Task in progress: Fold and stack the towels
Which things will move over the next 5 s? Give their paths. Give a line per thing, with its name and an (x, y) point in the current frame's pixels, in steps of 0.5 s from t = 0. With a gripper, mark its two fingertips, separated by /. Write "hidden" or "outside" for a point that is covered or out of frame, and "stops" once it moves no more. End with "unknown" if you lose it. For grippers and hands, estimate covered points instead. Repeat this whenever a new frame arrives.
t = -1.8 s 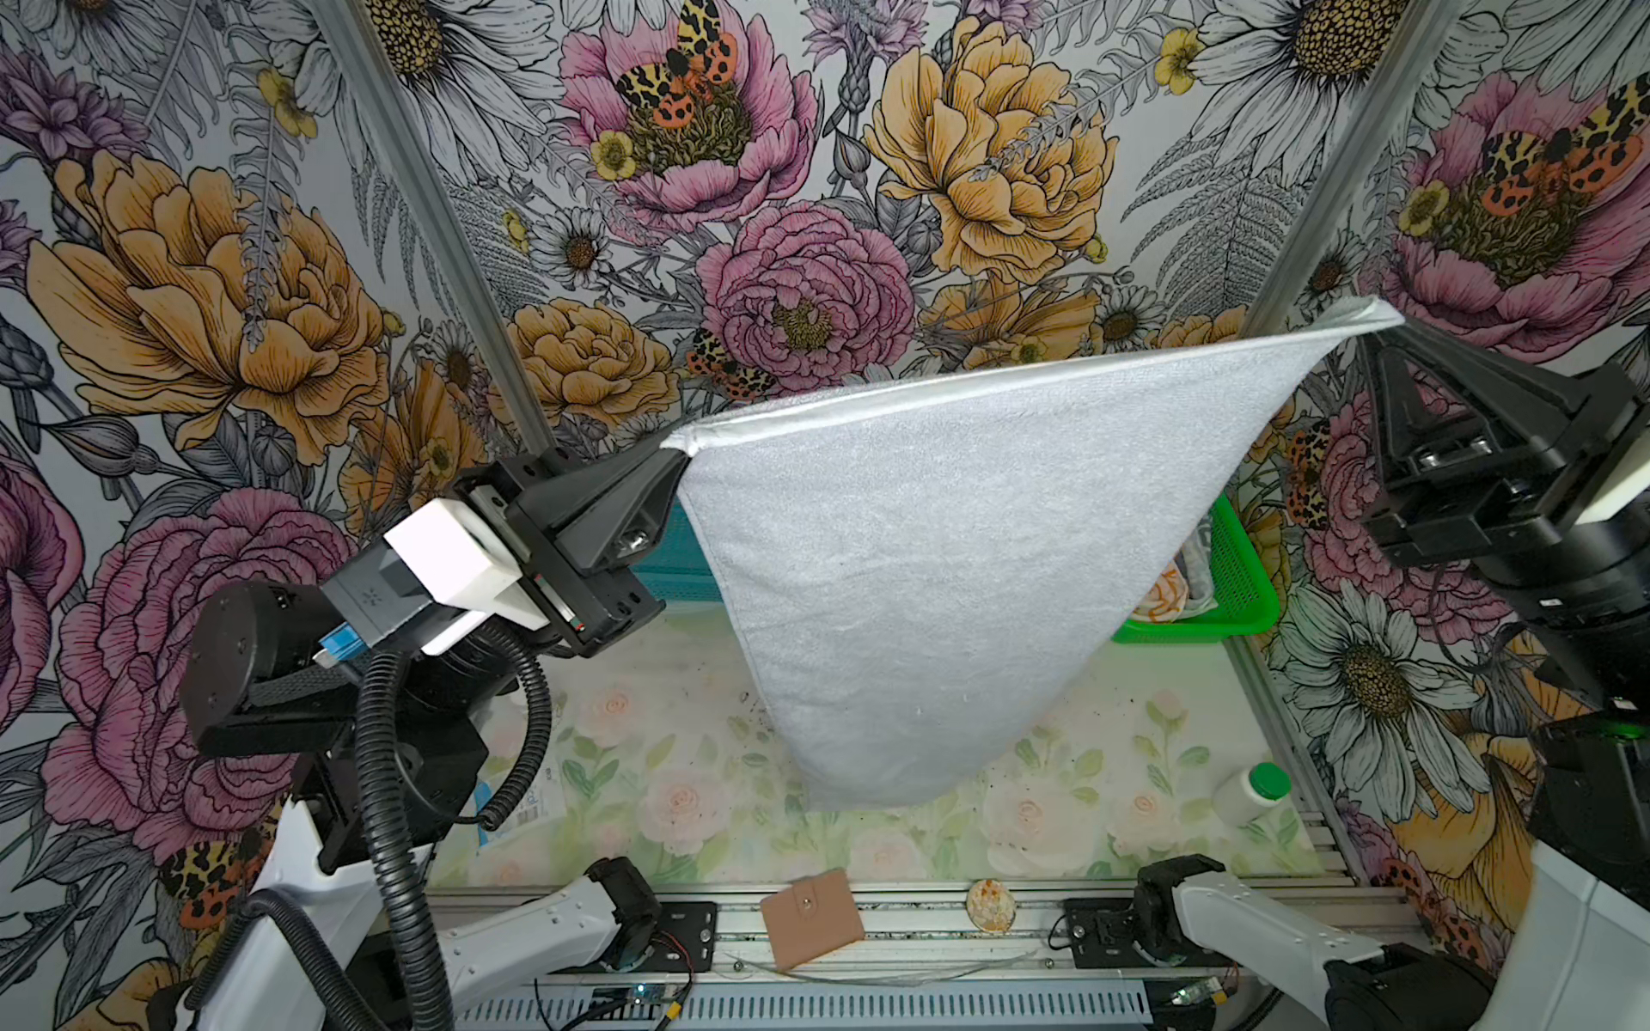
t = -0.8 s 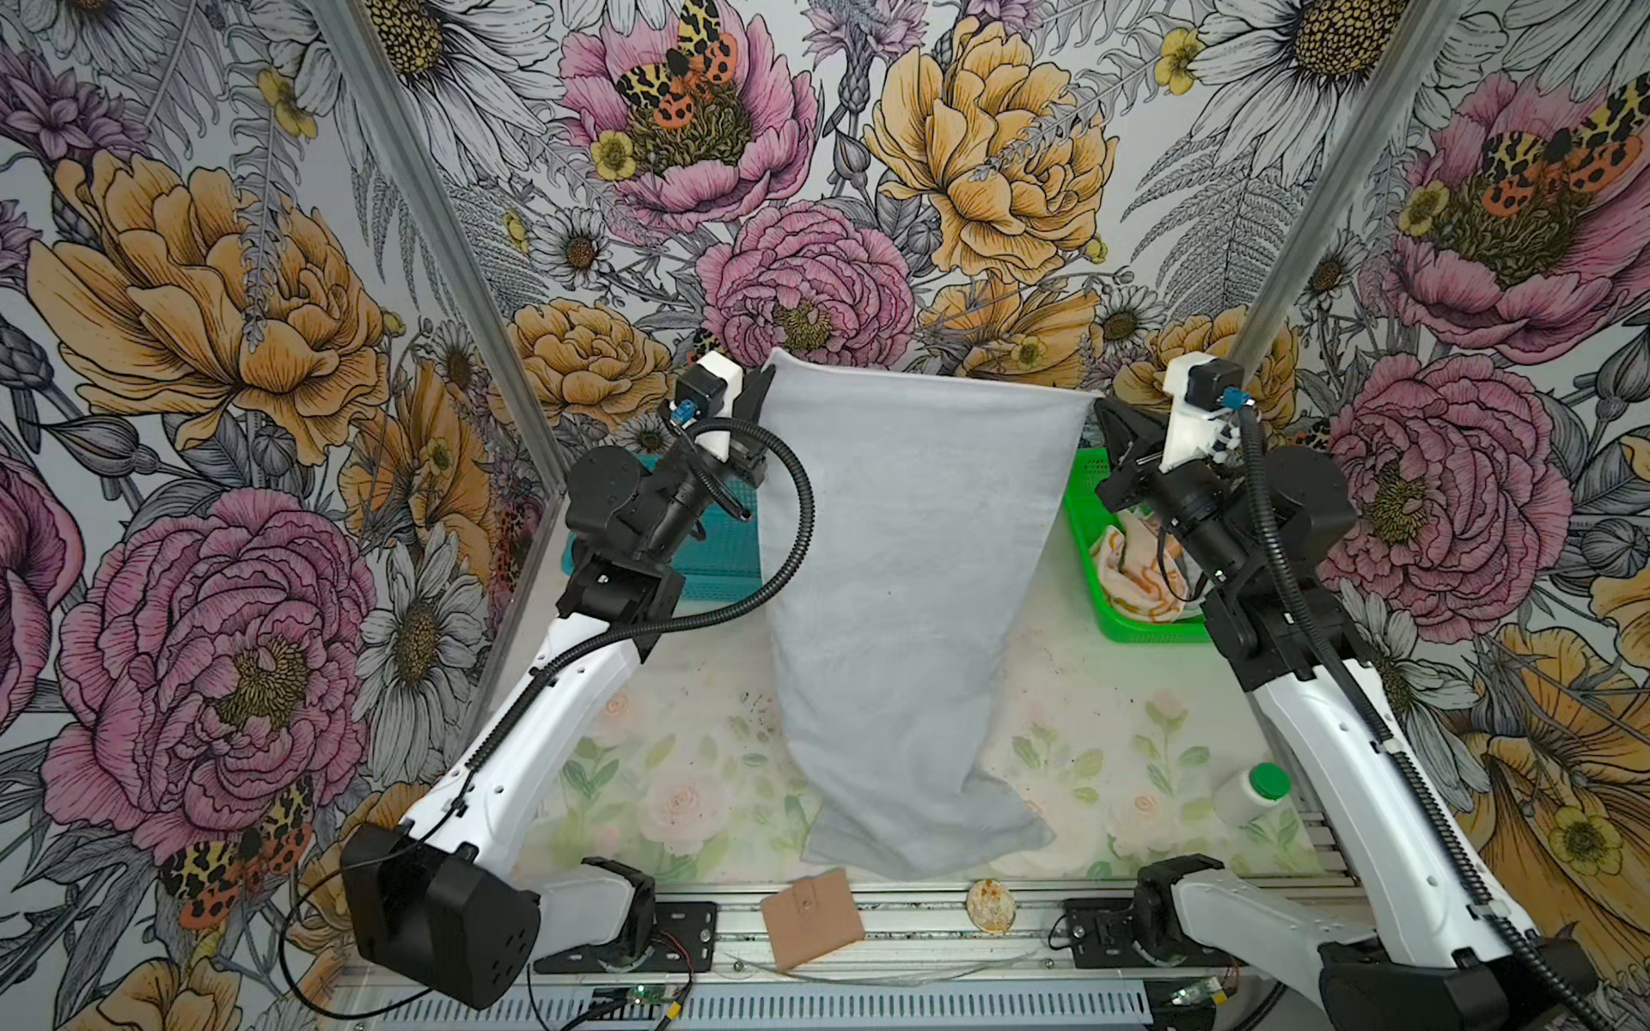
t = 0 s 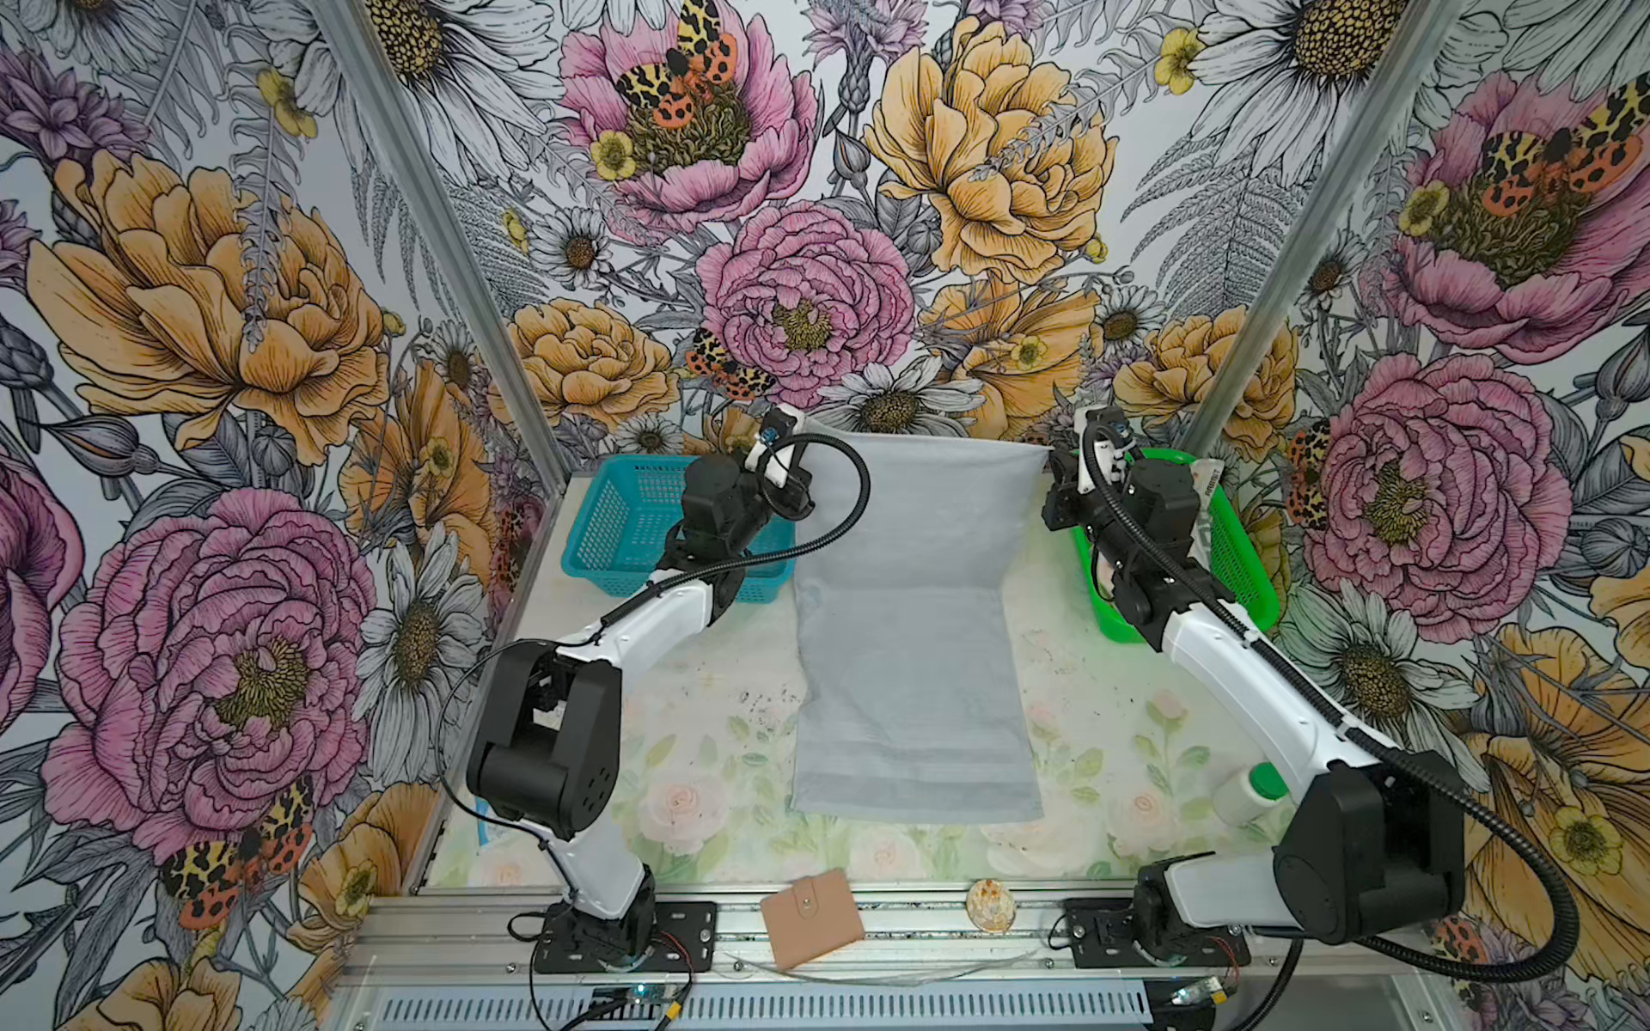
left gripper: (797, 438)/(804, 443) (830, 429)/(837, 434) (818, 411)/(840, 417) (831, 467)/(867, 472) (831, 627)/(865, 623) (799, 822)/(825, 802) (797, 820)/(817, 796) (799, 809)/(807, 802) (795, 812)/(803, 804) (790, 807)/(798, 799) (788, 772)/(796, 764)
right gripper: (1044, 454)/(1052, 448) (1028, 452)/(1035, 447) (1009, 446)/(1013, 429) (1006, 505)/(1008, 478) (997, 631)/(999, 601) (974, 773)/(980, 740) (998, 802)/(1003, 766) (1018, 814)/(1023, 804) (1021, 817)/(1026, 807) (1030, 807)/(1035, 797) (1064, 752)/(1067, 742)

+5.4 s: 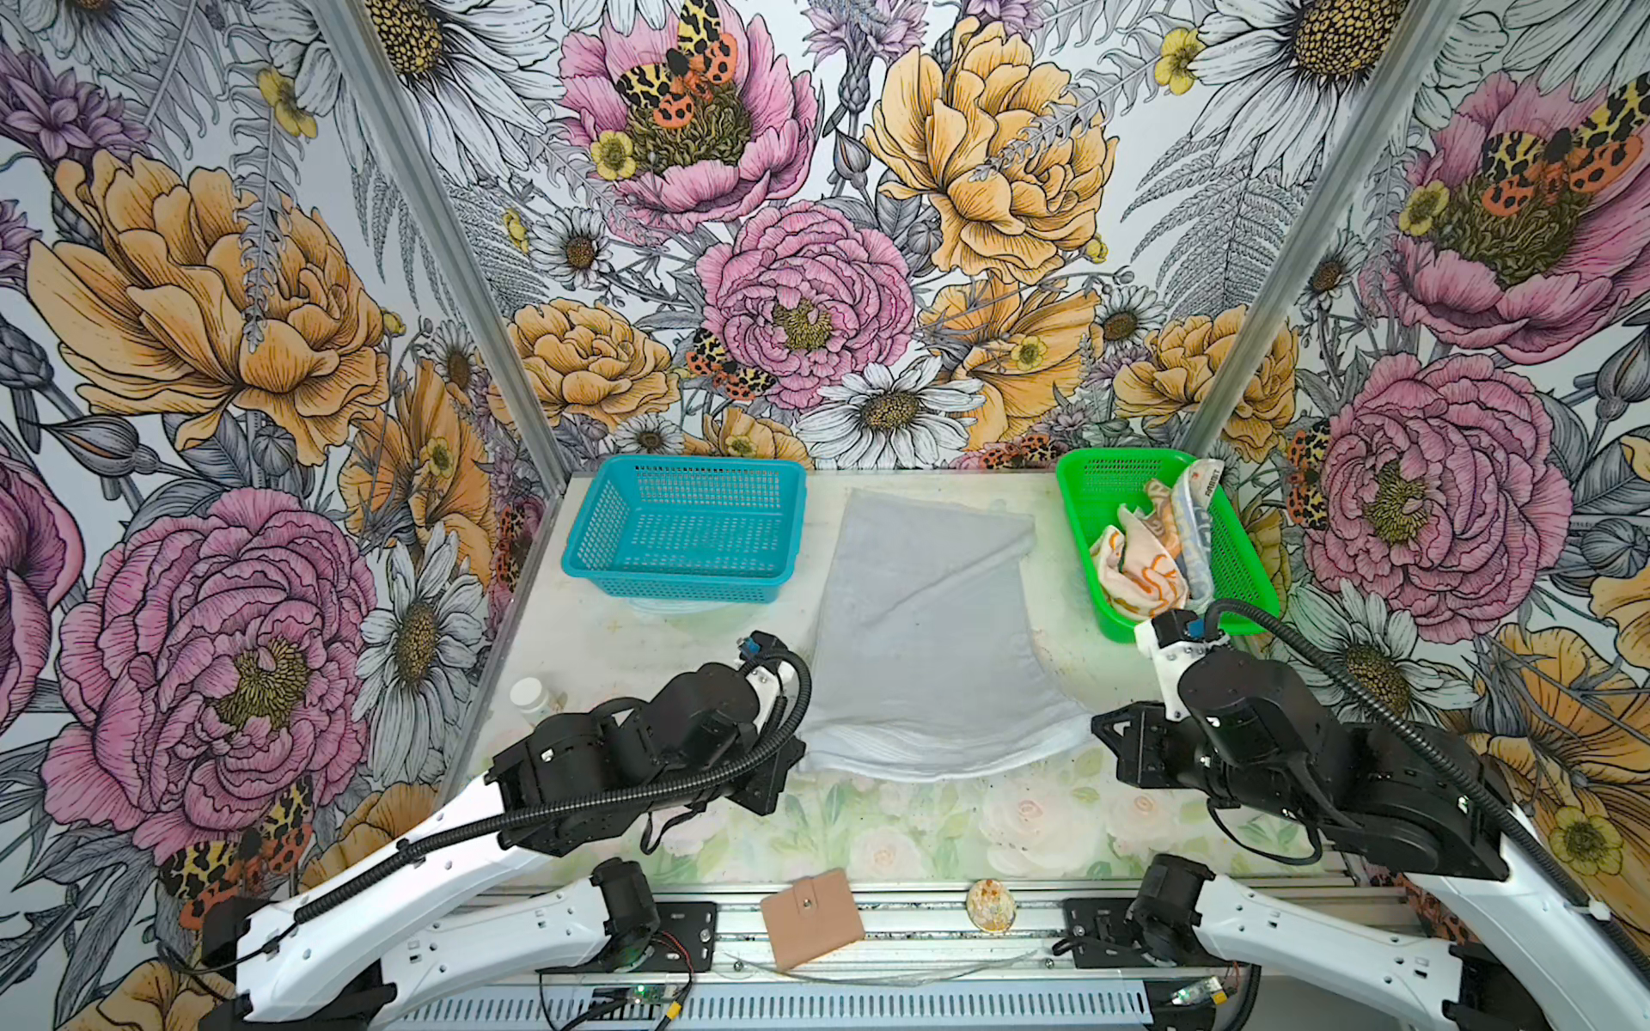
grey towel: (931, 647) (931, 651) (932, 651) (939, 632) (941, 616) (935, 607) stops
left gripper: (794, 758)/(802, 750) (806, 751)/(813, 743) (819, 721)/(827, 714) (842, 599)/(850, 600) (857, 524)/(865, 529) (858, 514)/(866, 520) (860, 504)/(868, 509) (861, 498)/(869, 504) (850, 492)/(869, 494) (835, 553)/(862, 550) (824, 640)/(853, 633)
right gripper: (1090, 727)/(1096, 719) (1066, 727)/(1071, 719) (1048, 708)/(1053, 700) (1055, 613)/(1059, 604) (1051, 553)/(1054, 542) (1040, 542)/(1043, 533) (1041, 536)/(1044, 528) (1032, 536)/(1034, 528) (1025, 521)/(1028, 502) (1012, 566)/(1019, 540) (994, 642)/(1006, 616)

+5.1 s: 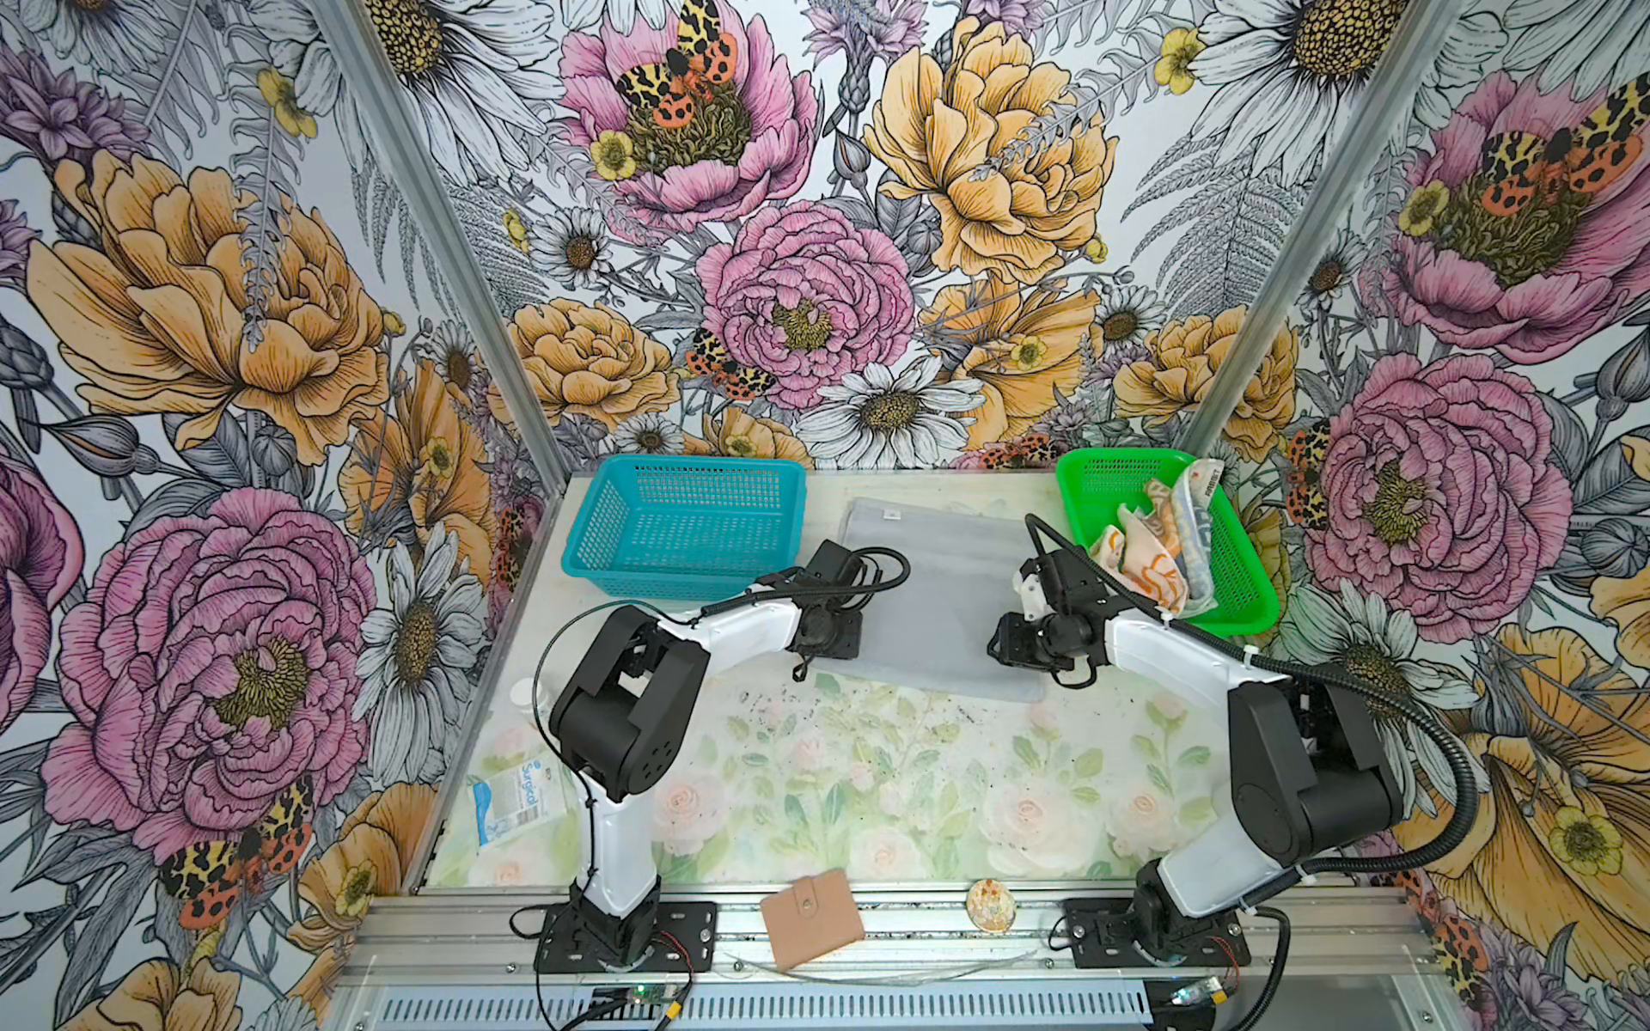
grey towel: (931, 603) (928, 608) (916, 647) (913, 670) stops
teal plastic basket: (686, 526) (686, 526) (686, 526) (686, 526) (690, 524) (681, 529) (662, 536) (640, 542) (627, 546) stops
left gripper: (822, 657)/(851, 650) (825, 689)/(834, 684) (811, 749)/(818, 743) (806, 709)/(827, 699) (808, 605)/(834, 599) (802, 582)/(830, 576) (807, 583)/(835, 579) (818, 581)/(845, 578) (813, 656)/(839, 649) (793, 784)/(819, 769) (792, 787)/(816, 771)
right gripper: (990, 657)/(1003, 631) (992, 688)/(998, 679) (1000, 737)/(1005, 729) (990, 686)/(1003, 664) (1004, 602)/(1010, 575) (1007, 575)/(1009, 549) (1003, 576)/(1006, 550) (1000, 577)/(1004, 551) (1001, 634)/(1008, 608) (1008, 741)/(1018, 712) (1014, 764)/(1024, 736)

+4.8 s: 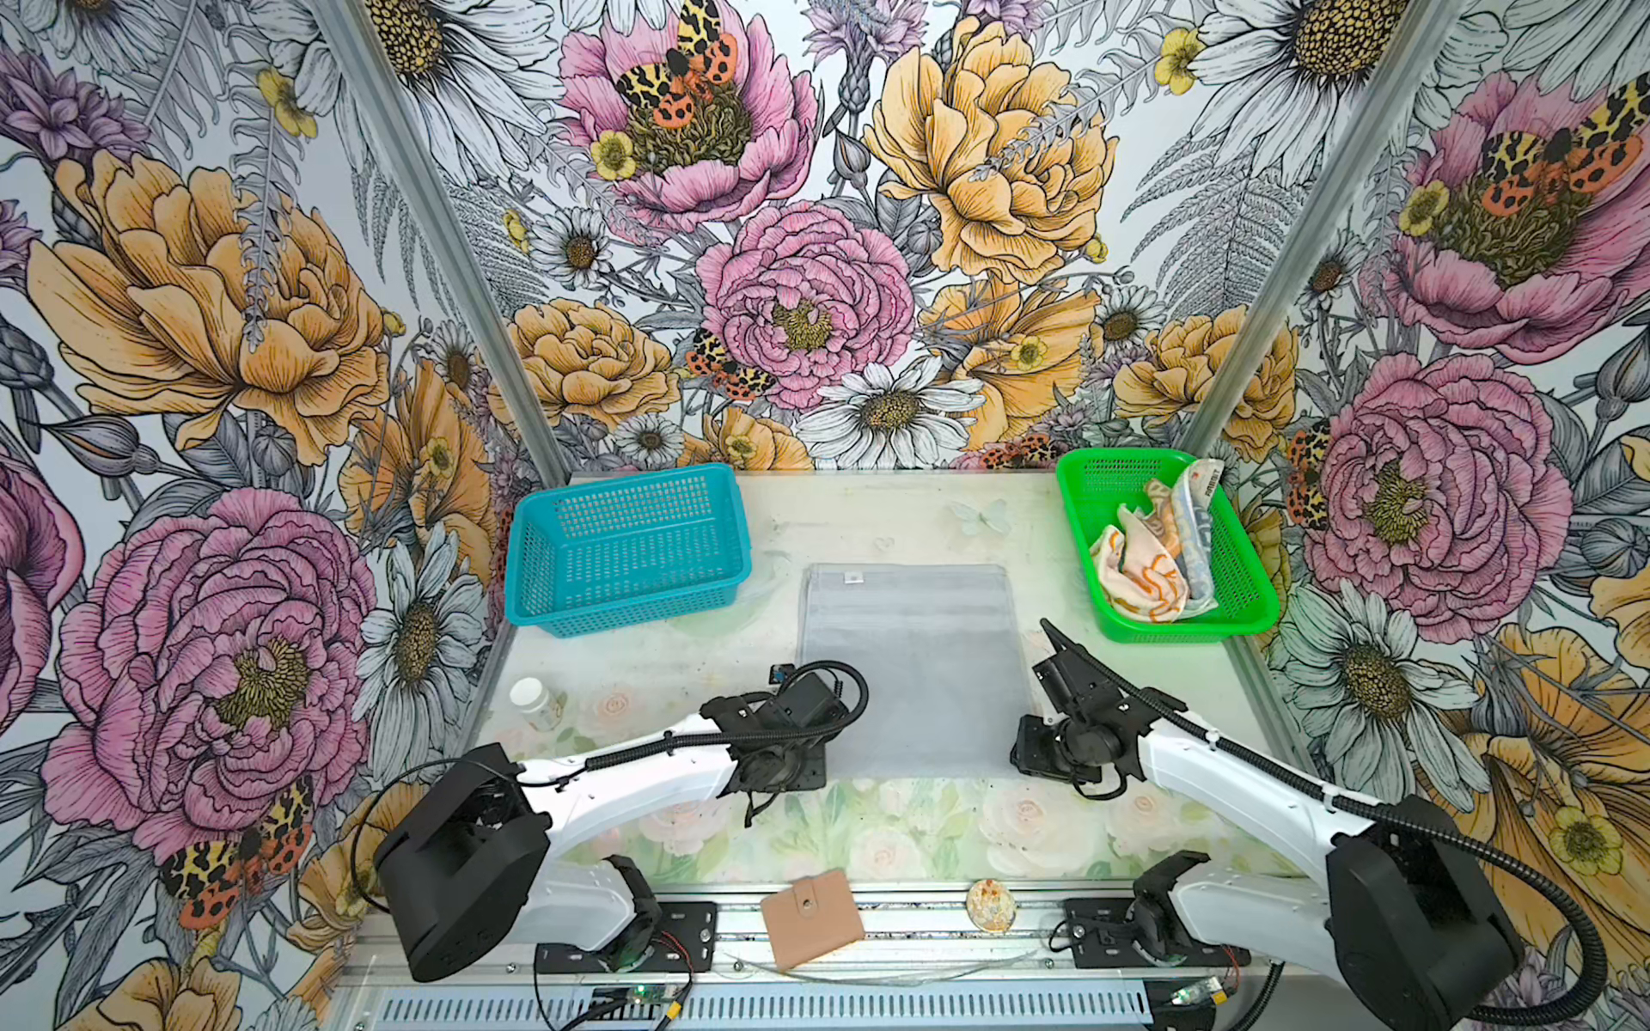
grey towel: (913, 675) (913, 675) (913, 675) (912, 675) (907, 678) (899, 679) (898, 653) (897, 634) stops
left gripper: (792, 786)/(817, 771) (792, 789)/(815, 771) (796, 783)/(810, 771) (798, 779)/(806, 771) (791, 783)/(799, 775) (786, 767)/(794, 760) (794, 686)/(801, 680) (799, 626)/(807, 621) stops
right gripper: (1013, 763)/(1023, 735) (1016, 766)/(1026, 737) (1022, 768)/(1028, 752) (1025, 771)/(1028, 764) (1023, 770)/(1025, 762) (1019, 741)/(1021, 734) (1011, 670)/(1014, 663) (1001, 616)/(1004, 609) (988, 608)/(990, 599) (992, 599)/(996, 581) (978, 600)/(985, 575)

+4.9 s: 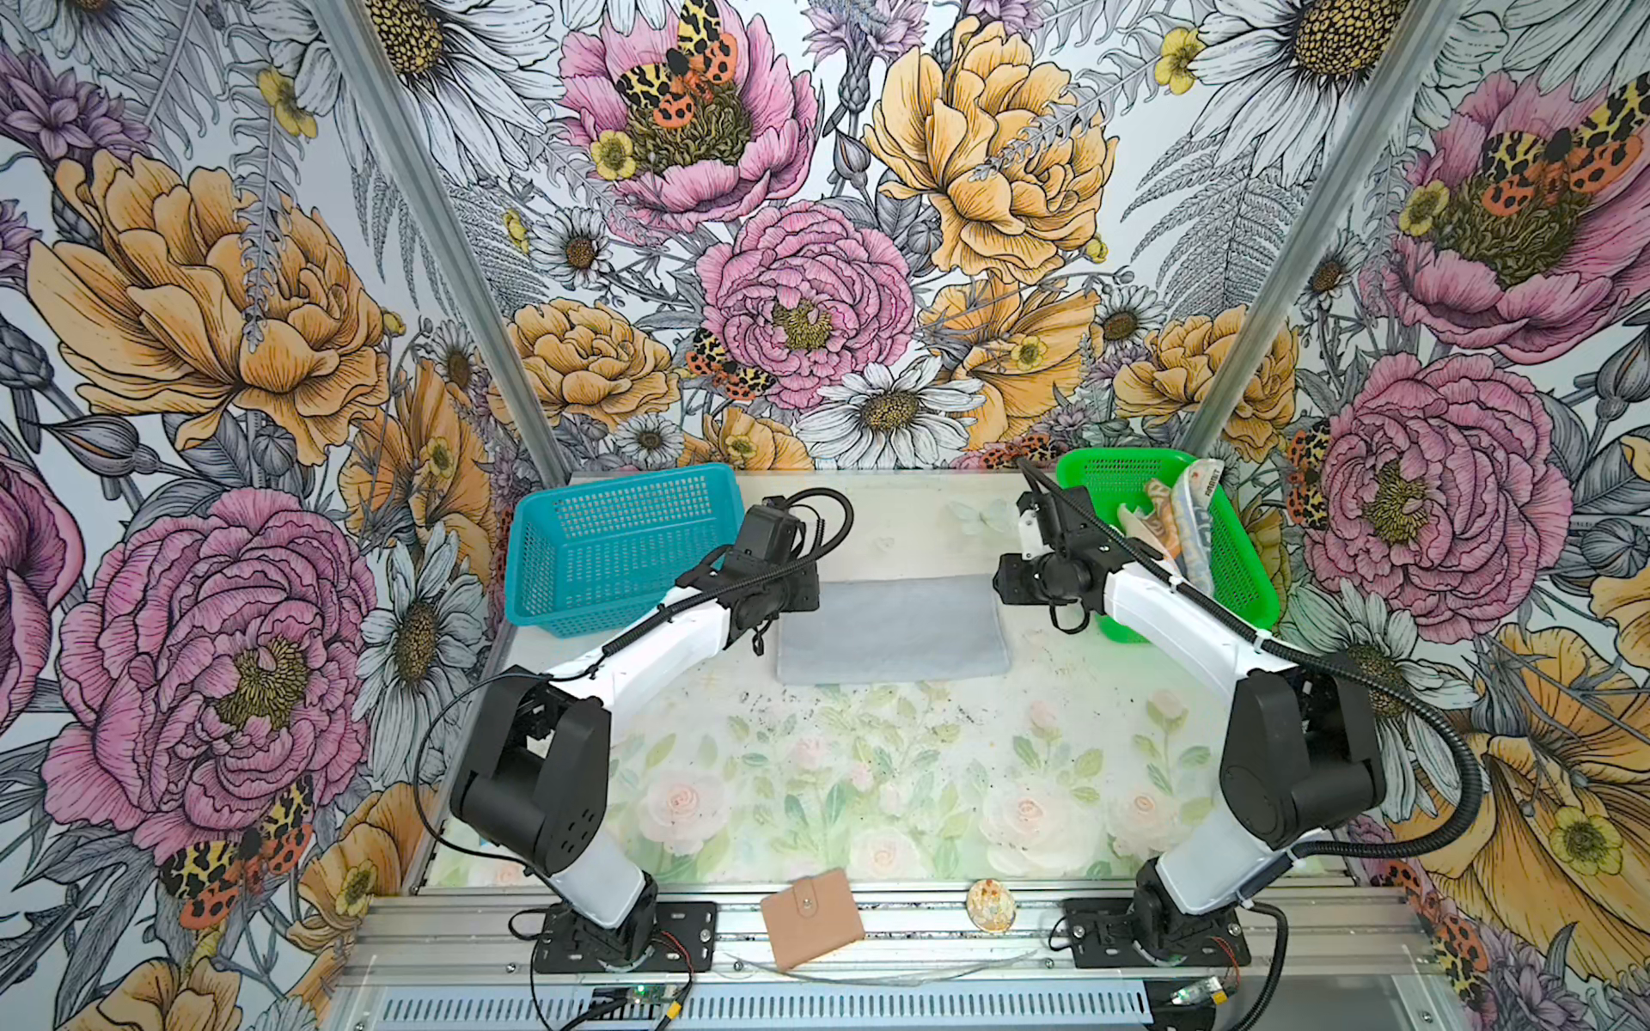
grey towel: (892, 631) (892, 631) (892, 631) (892, 631) (899, 631) (871, 608) (797, 564) (762, 534) (701, 505) (687, 517) (678, 525)
left gripper: (792, 608)/(815, 601) (781, 657)/(809, 647) (779, 655)/(809, 639) (785, 653)/(820, 637) (813, 643)/(825, 637) (804, 572)/(814, 568) (762, 509)/(772, 509) (729, 479)/(739, 479) (658, 461)/(669, 461) (624, 486)/(635, 486) (604, 503)/(614, 503)
right gripper: (995, 593)/(1000, 567) (931, 621)/(944, 595) (920, 621)/(931, 595) (931, 617)/(944, 593) (929, 614)/(941, 593) (901, 609)/(923, 605) (886, 598)/(918, 629) stops

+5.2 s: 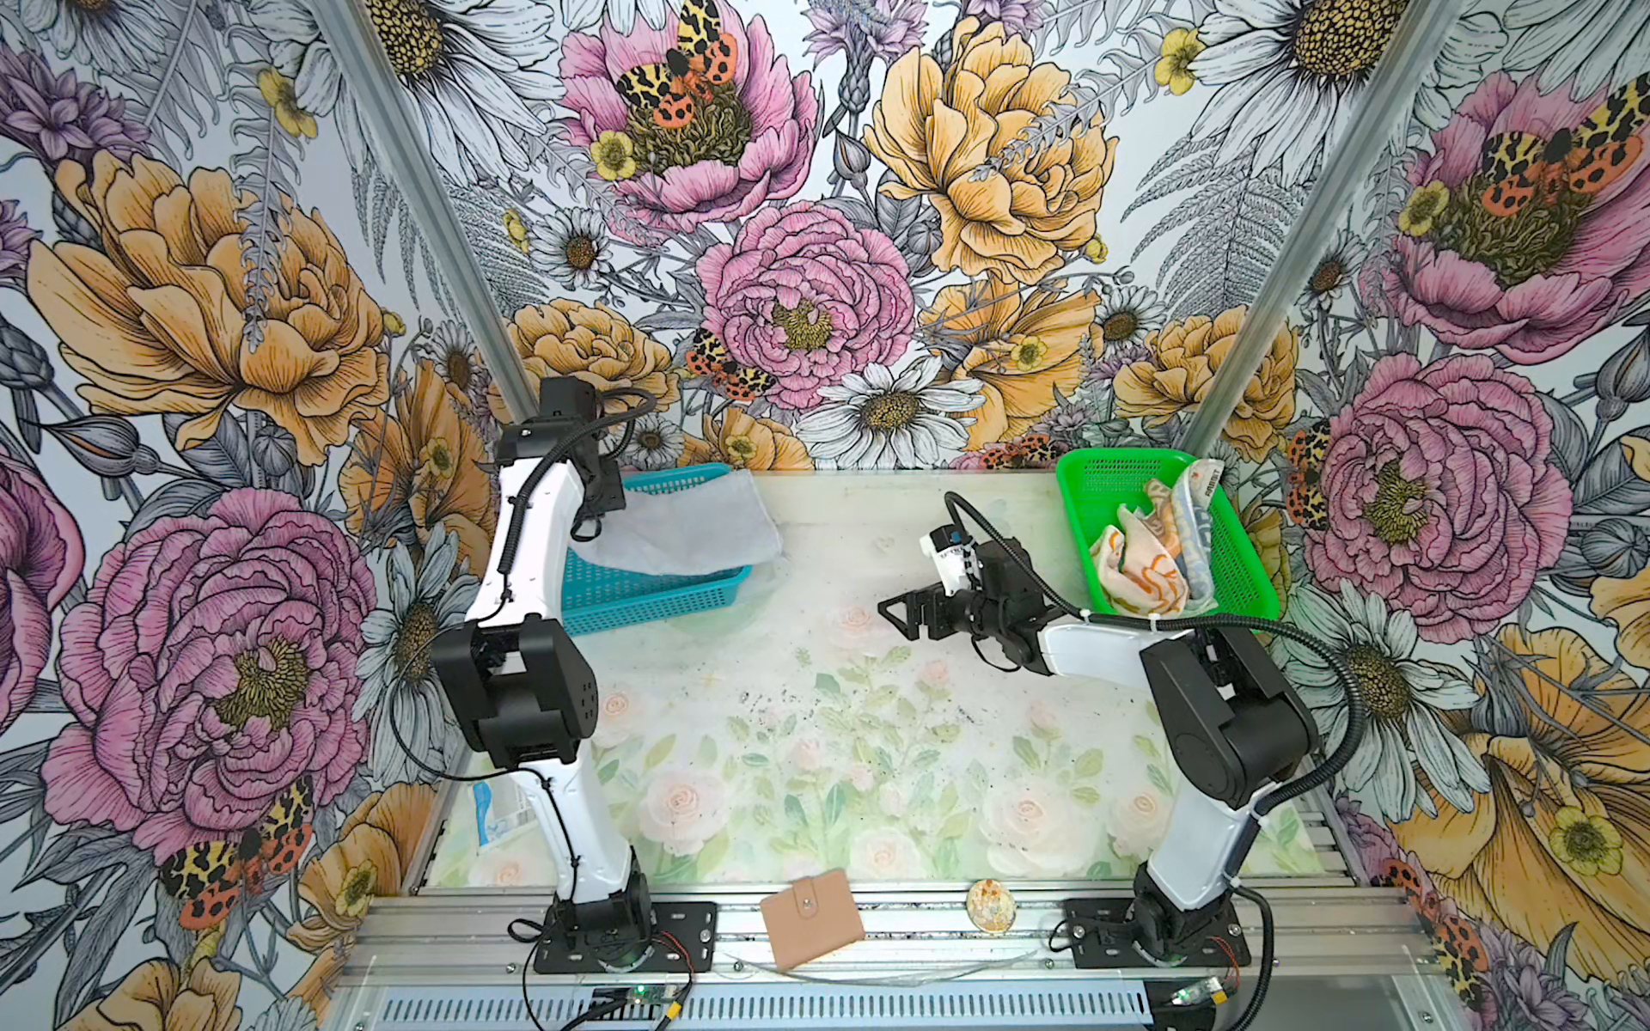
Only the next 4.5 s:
grey towel: (676, 526) (651, 547) (637, 559) stops
left gripper: (601, 508)/(611, 508) (594, 524)/(605, 522) (587, 535)/(606, 529) (585, 513)/(613, 506) (636, 526)/(667, 512) (693, 549)/(727, 528) (690, 560)/(723, 537) (699, 564)/(732, 541) (693, 542)/(727, 523) (633, 571)/(669, 549)

